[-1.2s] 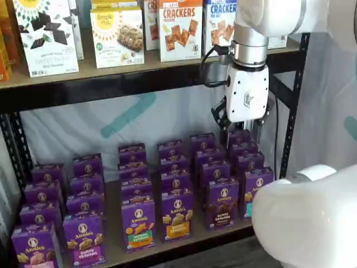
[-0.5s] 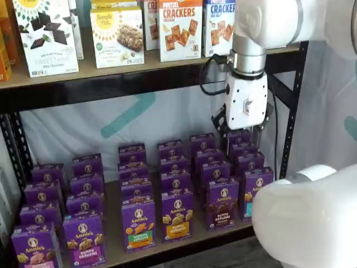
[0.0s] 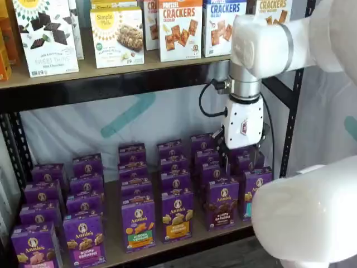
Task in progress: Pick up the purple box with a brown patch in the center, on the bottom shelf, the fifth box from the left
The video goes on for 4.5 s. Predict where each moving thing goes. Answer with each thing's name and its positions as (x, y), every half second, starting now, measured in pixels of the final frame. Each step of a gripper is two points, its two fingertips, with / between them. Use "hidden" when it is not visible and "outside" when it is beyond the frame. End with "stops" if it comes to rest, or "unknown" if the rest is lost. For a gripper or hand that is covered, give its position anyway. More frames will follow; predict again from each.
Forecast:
white two-finger gripper: (226, 173)/(255, 166) (225, 180)/(252, 173) (223, 187)/(250, 180) (222, 193)/(248, 186) (220, 196)/(245, 190) (218, 198)/(242, 192) (218, 199)/(241, 194) (218, 199)/(240, 194) (218, 200)/(239, 195) (218, 197)/(239, 192)

